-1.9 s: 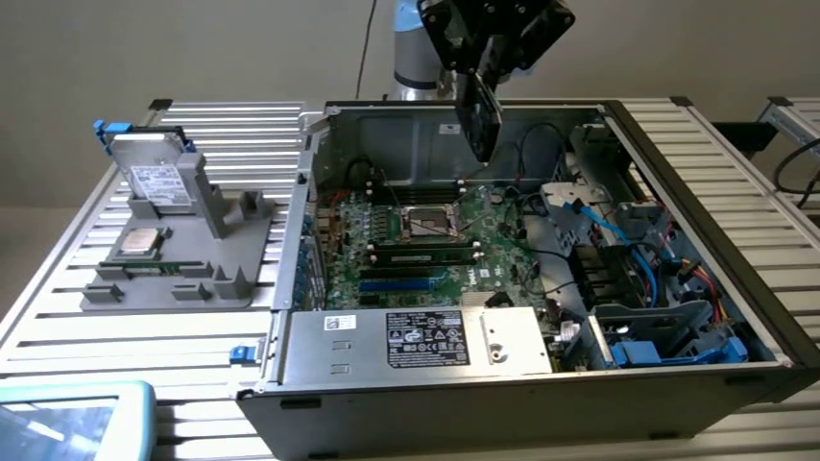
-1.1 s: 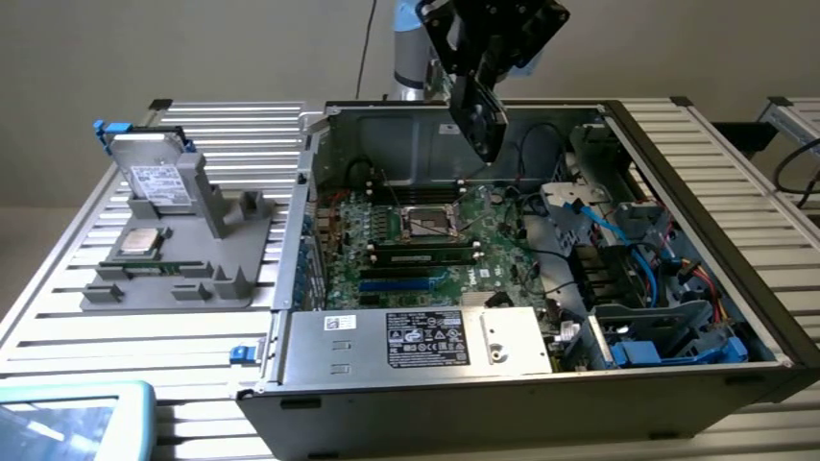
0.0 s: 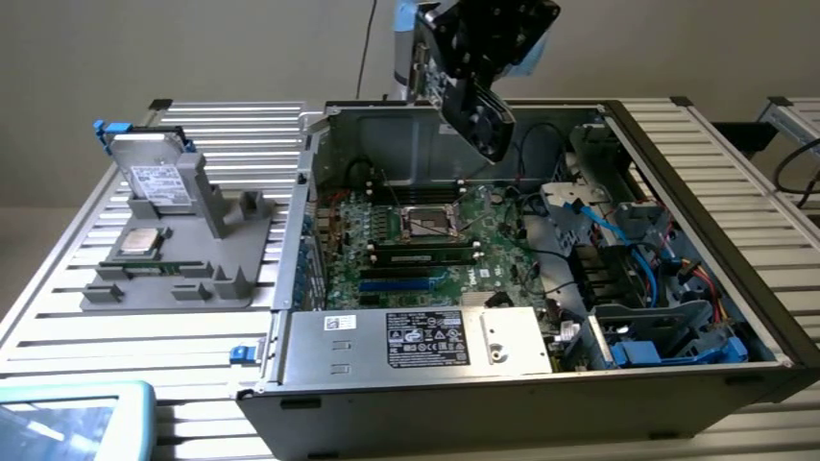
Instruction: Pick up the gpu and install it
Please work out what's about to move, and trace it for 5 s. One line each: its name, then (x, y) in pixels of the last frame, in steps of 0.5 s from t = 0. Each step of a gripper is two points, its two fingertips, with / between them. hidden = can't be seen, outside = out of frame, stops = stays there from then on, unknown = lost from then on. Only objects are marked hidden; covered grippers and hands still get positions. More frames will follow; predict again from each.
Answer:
graphics card: (465, 104) (462, 103) (459, 102) (457, 103) (455, 104) (452, 105) (451, 107) stops
gripper: (472, 102)/(457, 105) (470, 102)/(456, 107) (468, 103)/(456, 108) (466, 104)/(455, 109) (465, 104)/(455, 111) (463, 105)/(455, 112) (462, 106)/(455, 114) (461, 108)/(456, 116) (461, 109)/(457, 117) (461, 110)/(459, 119) (464, 112)/(463, 121)

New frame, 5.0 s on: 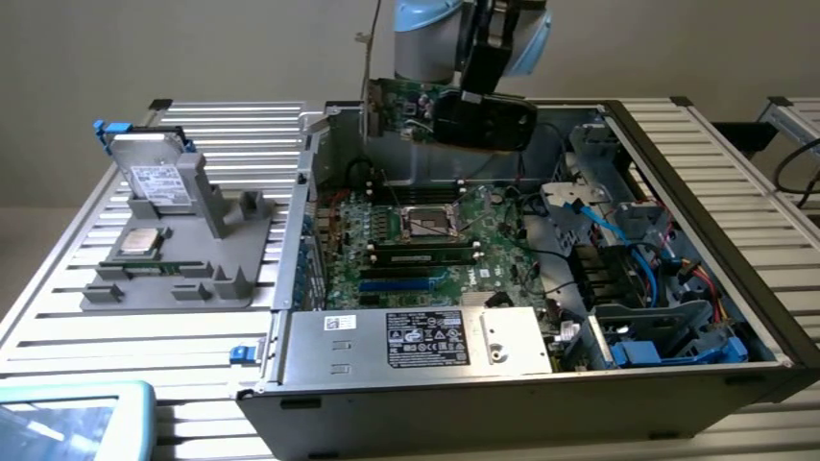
graphics card: (450, 113) (453, 115) (456, 117) (458, 120) (454, 125) (449, 131) (443, 138) (441, 146) (439, 155) (437, 162) (434, 169)
gripper: (464, 112)/(463, 121) (468, 113)/(469, 122) (468, 113)/(469, 123) (472, 115)/(473, 125) (468, 120)/(470, 129) (461, 125)/(462, 135) (454, 133)/(455, 143) (453, 140)/(454, 150) (452, 148)/(453, 158) (450, 155)/(451, 165) (445, 161)/(446, 172)

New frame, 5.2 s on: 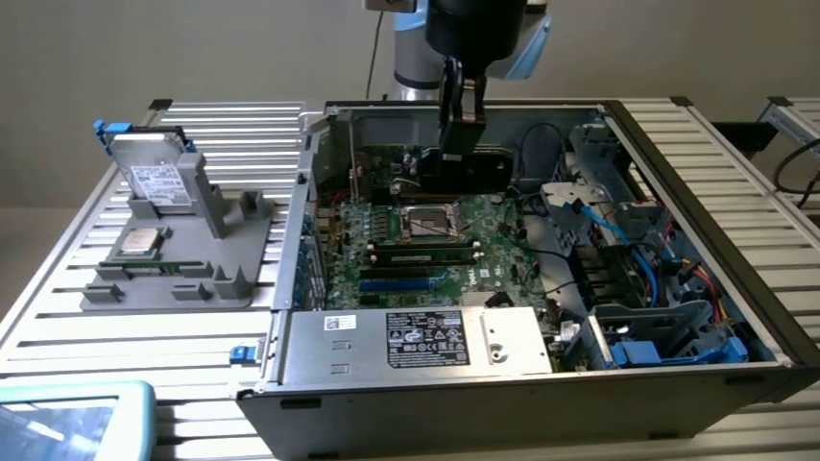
graphics card: (433, 170) (431, 177) (428, 185) (424, 193) (419, 200) (415, 205) (412, 210) (409, 214) (408, 221) (407, 228) (406, 233)
gripper: (444, 164)/(445, 174) (443, 171)/(444, 181) (442, 179)/(443, 190) (439, 187)/(440, 198) (433, 192)/(434, 203) (426, 197)/(427, 208) (423, 202)/(424, 213) (421, 208)/(422, 219) (420, 214)/(421, 225) (419, 220)/(420, 230) (419, 225)/(420, 236)

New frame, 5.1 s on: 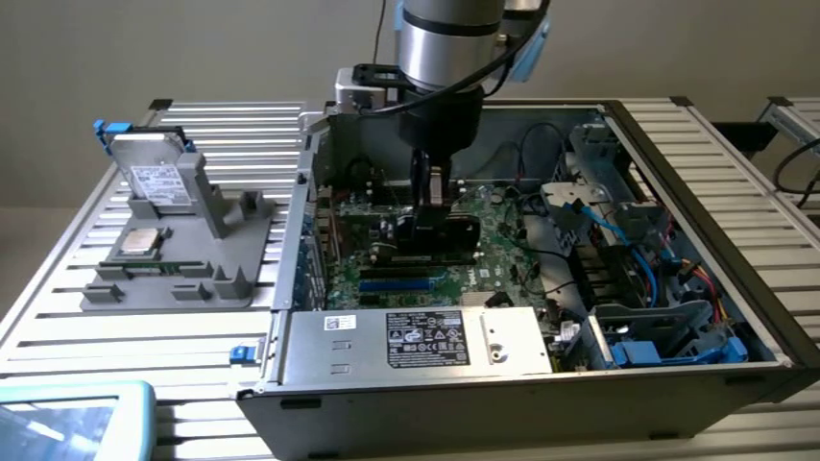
graphics card: (406, 234) (404, 236) (403, 240) (401, 244) (400, 247) (399, 250) (398, 252) (396, 253) stops
gripper: (419, 226)/(419, 237) (417, 229)/(417, 239) (415, 232)/(416, 242) (414, 237)/(415, 247) (412, 240)/(413, 251) (412, 244)/(413, 255) (411, 247)/(412, 258) (409, 247)/(409, 258) stops

